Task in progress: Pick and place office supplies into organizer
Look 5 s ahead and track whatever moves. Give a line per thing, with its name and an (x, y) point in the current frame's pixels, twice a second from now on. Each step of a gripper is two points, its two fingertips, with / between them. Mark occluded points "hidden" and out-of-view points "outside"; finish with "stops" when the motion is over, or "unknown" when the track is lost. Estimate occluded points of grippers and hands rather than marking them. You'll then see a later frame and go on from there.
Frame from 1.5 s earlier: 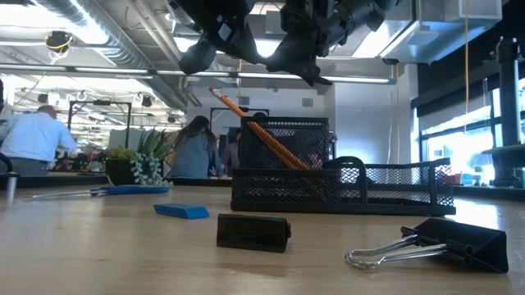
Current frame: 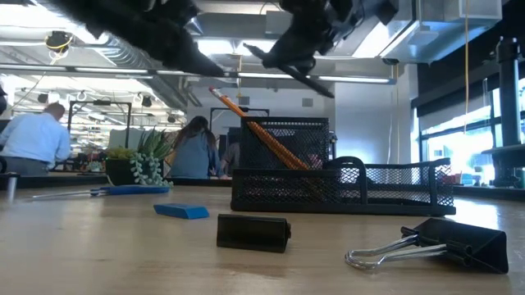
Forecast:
black pen: (289, 71) (285, 67) (281, 62) (272, 109) (278, 134) (283, 148) (287, 153) stops
robot's left gripper: (223, 74)/(222, 73) (201, 85)/(199, 83) (201, 84)/(200, 82) (201, 84)/(200, 83) (201, 85)/(199, 84) (201, 85)/(199, 84) (201, 85)/(199, 84) (194, 99)/(193, 98) (168, 128)/(169, 127) (161, 148)/(163, 148) (151, 161)/(157, 162)
robot's right gripper: (265, 61)/(264, 64) (252, 41)/(251, 44) (263, 41)/(262, 44) (246, 79)/(245, 81) (250, 102)/(249, 104) (251, 102)/(249, 106) (258, 56)/(252, 71) (302, 41)/(292, 62) (299, 49)/(292, 68) (302, 57)/(295, 74) (303, 58)/(295, 75)

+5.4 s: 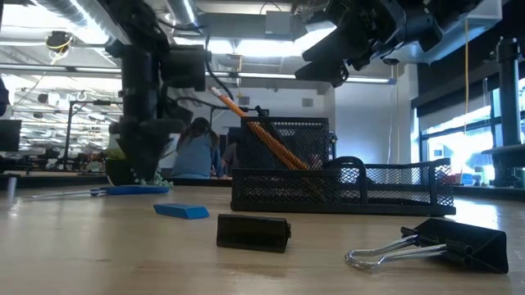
blue-handled scissors: (105, 192) (105, 192) (114, 186) (124, 181) (133, 175) (177, 160) (214, 120) (247, 84) (258, 38) (240, 30) (242, 32)
robot's left gripper: (141, 177)/(148, 180) (141, 193)/(148, 196) (142, 194)/(147, 196) (146, 193)/(149, 194) (185, 173)/(187, 173) (219, 153)/(221, 154) (246, 97)/(248, 96) (273, 54)/(274, 51) (273, 10)/(273, 7) outside outside
robot's right gripper: (303, 58)/(295, 75) (303, 59)/(295, 75) (303, 59)/(295, 75) (303, 59)/(295, 75) (307, 66)/(298, 82) (308, 68)/(300, 84) (312, 75)/(303, 91) (319, 86)/(310, 100) (326, 94)/(316, 108) (326, 94)/(316, 108) (321, 87)/(312, 103)

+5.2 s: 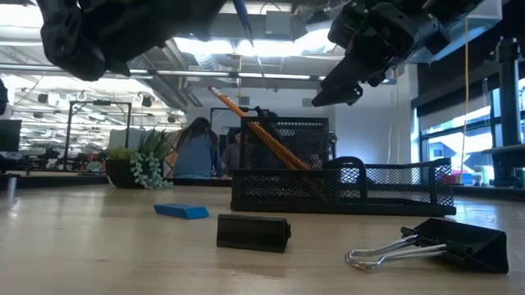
blue-handled scissors: (249, 35) (251, 41) (249, 40) (247, 39) (246, 38) (245, 38) (244, 37) (242, 33) (236, 28) (240, 24) (253, 37)
robot's left gripper: outside outside outside outside outside outside outside outside outside (238, 7)/(233, 0) (234, 19)/(231, 12)
robot's right gripper: (321, 87)/(312, 103) (318, 84)/(310, 100) (297, 27)/(287, 52) (268, 14)/(259, 43) outside/(237, 21) outside/(231, 28) (240, 7)/(234, 20) (239, 9)/(235, 17) (238, 11)/(236, 16) outside/(241, 2) (255, 31)/(254, 35)

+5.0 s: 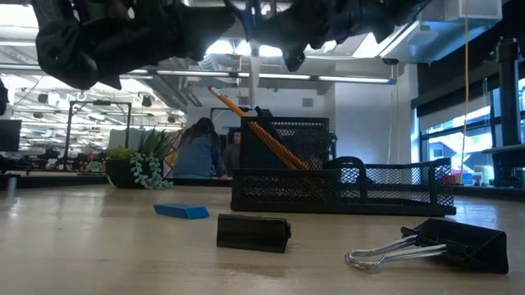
blue-handled scissors: (253, 37) (270, 66) (275, 88) (273, 107) (273, 120) (275, 127) stops
robot's left gripper: (234, 19)/(231, 12) (234, 23)/(231, 15) (233, 27)/(230, 19) (233, 29)/(231, 21) (233, 29)/(231, 21) (234, 30)/(231, 22) (231, 23)/(225, 16) (212, 36)/(194, 28) (197, 62)/(175, 56) (177, 74)/(147, 70) (182, 132)/(152, 133)
robot's right gripper: (255, 31)/(254, 35) (271, 62)/(270, 65) (276, 81)/(274, 84) (275, 113)/(274, 115) (275, 112)/(272, 116) (285, 102)/(277, 112) (324, 48)/(312, 65) (337, 42)/(328, 59) (331, 34)/(322, 52) (328, 29)/(320, 47) (320, 25)/(315, 43)

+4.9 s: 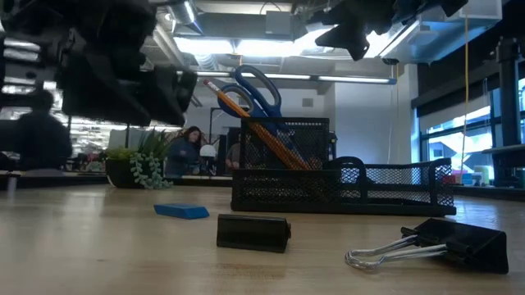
blue eraser: (181, 211) (181, 211) (183, 211) (184, 211) (184, 211) (184, 211) (184, 211) (185, 211) (186, 211) (212, 174) (234, 147)
robot's left gripper: (181, 123)/(151, 123) (195, 166)/(167, 170) (193, 201)/(168, 206) (197, 197)/(172, 201) (201, 186)/(175, 189) (193, 192)/(166, 196) (189, 199)/(161, 203) (193, 210)/(168, 214) (186, 212)/(172, 214) (197, 176)/(184, 178) (229, 143)/(222, 144)

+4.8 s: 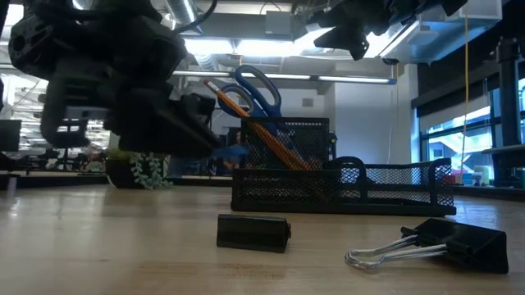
blue eraser: (227, 152) (244, 139) (257, 135) (266, 139) (266, 139) (261, 150) (258, 155) (256, 172) (255, 194) stops
orange pencil: (269, 138) (269, 138) (272, 136) (280, 130) stops
robot's left gripper: (219, 151)/(210, 152) (237, 139)/(233, 141) (251, 132)/(248, 132) (259, 139)/(257, 139) (259, 140)/(257, 140) (255, 148)/(253, 148) (251, 156)/(249, 156) (252, 157)/(249, 156) (247, 162)/(244, 162) (215, 140)/(210, 140) (192, 146)/(191, 147)
robot's right gripper: (318, 24)/(314, 43) (318, 24)/(314, 43) (318, 25)/(314, 43) (319, 25)/(314, 43) (319, 25)/(314, 43) (319, 25)/(314, 43) (319, 25)/(314, 43) (319, 25)/(314, 43) (319, 25)/(314, 43) (322, 32)/(317, 49) (325, 37)/(317, 50)

